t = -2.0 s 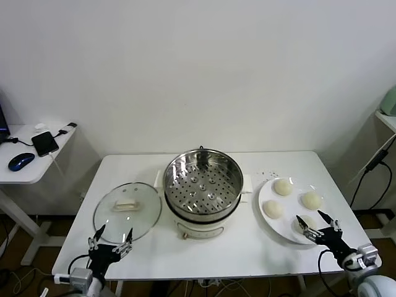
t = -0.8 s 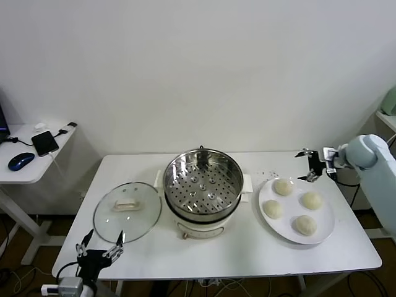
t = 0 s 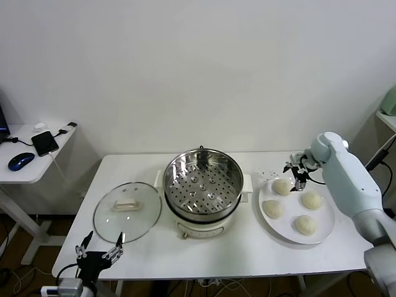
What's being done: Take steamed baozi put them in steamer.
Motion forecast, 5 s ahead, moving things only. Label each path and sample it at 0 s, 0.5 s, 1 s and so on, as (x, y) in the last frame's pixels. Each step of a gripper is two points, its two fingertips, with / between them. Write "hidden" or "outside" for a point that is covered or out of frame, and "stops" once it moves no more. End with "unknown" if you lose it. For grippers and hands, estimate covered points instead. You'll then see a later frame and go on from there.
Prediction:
white baozi: (283, 187) (282, 187) (283, 187) (285, 180) (265, 170) (232, 159) (205, 153) (200, 166) (199, 169) stops
robot's left gripper: (92, 233)/(120, 233) (92, 234)/(120, 234) (93, 234)/(121, 234) (96, 232)/(124, 233) (97, 227)/(125, 228) (97, 225)/(126, 225) (96, 225)/(125, 225) (98, 225)/(126, 224) (99, 225)/(128, 225) stops
robot's right gripper: (283, 177)/(289, 195) (282, 179)/(287, 198) (283, 182)/(287, 197) (284, 177)/(287, 189) (256, 139)/(260, 151) (210, 140)/(221, 150) (198, 154)/(211, 160) (195, 167)/(208, 172) (193, 164)/(213, 171) (202, 143)/(223, 155) (244, 134)/(252, 153)

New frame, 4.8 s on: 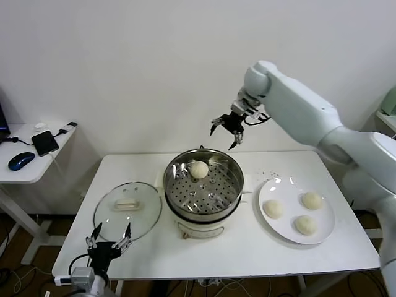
white baozi: (273, 209) (273, 209) (273, 209) (273, 209) (273, 209) (273, 209) (274, 204) (271, 184) (247, 165) (212, 168) (189, 176)
robot's right gripper: (224, 133)/(238, 151) (269, 148)/(273, 168) (277, 180)/(279, 200) (276, 194)/(280, 215) (272, 201)/(277, 221) (272, 202)/(276, 222) (274, 203)/(277, 215) (273, 175)/(275, 188) (235, 154)/(238, 166) (203, 164)/(204, 176) (188, 176)/(189, 188)

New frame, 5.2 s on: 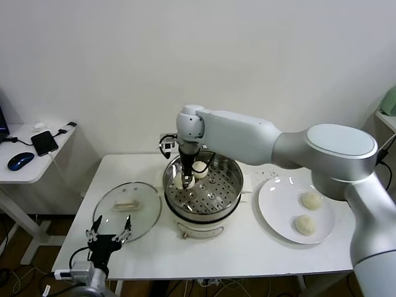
white baozi: (184, 181) (180, 187) stops
white baozi: (305, 225) (305, 225) (305, 225) (305, 225) (305, 225) (305, 225) (304, 225) (304, 225) (289, 199) (271, 166) (252, 162)
robot's left gripper: (100, 217)/(128, 217) (101, 217)/(129, 216) (99, 216)/(127, 216) (99, 221)/(127, 220) (100, 226)/(127, 225) (99, 230)/(126, 229) (100, 231)/(127, 230) (100, 231)/(127, 230) (101, 229)/(128, 228) (99, 225)/(127, 224) (98, 223)/(126, 222)
robot's right gripper: (184, 179)/(184, 192) (181, 177)/(182, 197) (207, 153)/(210, 173) (272, 167)/(279, 188) (295, 199)/(305, 220) (299, 209)/(309, 230) (299, 217)/(309, 237) (300, 217)/(309, 237) (303, 212)/(309, 225) (275, 163)/(280, 175) (220, 154)/(232, 164)

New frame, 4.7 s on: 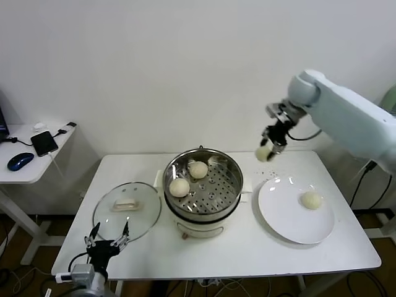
white baozi: (264, 153) (244, 169) (224, 184) (204, 199) (203, 200) (201, 202) stops
robot's left gripper: (99, 224)/(126, 223) (98, 223)/(126, 222) (98, 222)/(126, 221) (102, 221)/(129, 220) (102, 221)/(129, 219) (103, 220)/(130, 219) (106, 220)/(133, 219) (108, 222)/(135, 221) (107, 226)/(133, 224) stops
robot's right gripper: (250, 148)/(257, 160) (212, 164)/(226, 170) (202, 189)/(217, 189) (197, 203)/(212, 201) (193, 207)/(213, 206) (200, 180)/(224, 185) (247, 149)/(262, 167) (289, 157)/(297, 177) (299, 176)/(306, 195) (303, 185)/(310, 205) (306, 189)/(313, 208)

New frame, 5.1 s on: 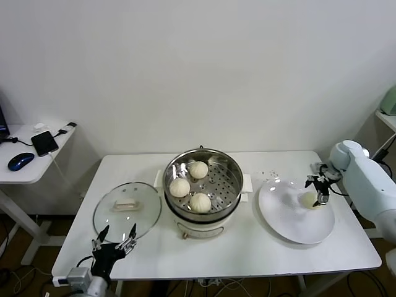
white baozi: (311, 200) (311, 200) (302, 188) (294, 176) (285, 163) (243, 159) (226, 171) (222, 178) (223, 179) (222, 181) (222, 182)
robot's left gripper: (108, 227)/(134, 225) (108, 228)/(134, 225) (108, 228)/(135, 226) (111, 226)/(137, 224) (109, 220)/(135, 219) (106, 216)/(133, 214) (105, 214)/(132, 212) (106, 214)/(132, 212) (105, 215)/(132, 213) (102, 216)/(129, 214) (102, 211)/(129, 207)
robot's right gripper: (307, 190)/(314, 209) (307, 193)/(315, 212) (308, 195)/(315, 212) (306, 188)/(311, 201) (278, 157)/(281, 170) (235, 151)/(237, 165) (224, 170)/(226, 183) (223, 173)/(224, 187) (224, 169)/(225, 188) (225, 150)/(224, 171) (231, 110)/(220, 128)

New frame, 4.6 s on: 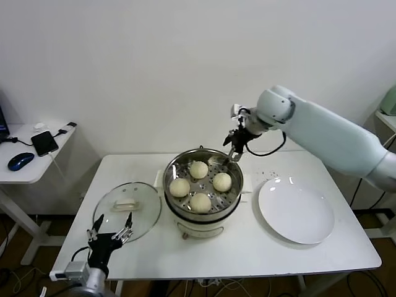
robot's left gripper: (102, 216)/(129, 214) (101, 209)/(129, 206) (95, 201)/(123, 198) (87, 195)/(115, 199) (107, 190)/(120, 204) (113, 194)/(120, 209) (117, 194)/(123, 209) (117, 190)/(121, 205) (116, 187)/(121, 201) (117, 183)/(122, 198) (116, 188)/(120, 199)
robot's right gripper: (226, 145)/(224, 165) (239, 103)/(224, 120) (285, 127)/(264, 131) (301, 173)/(279, 172) (303, 182)/(281, 180) (303, 186)/(281, 184) (303, 188)/(281, 187) (303, 191)/(282, 189) stops

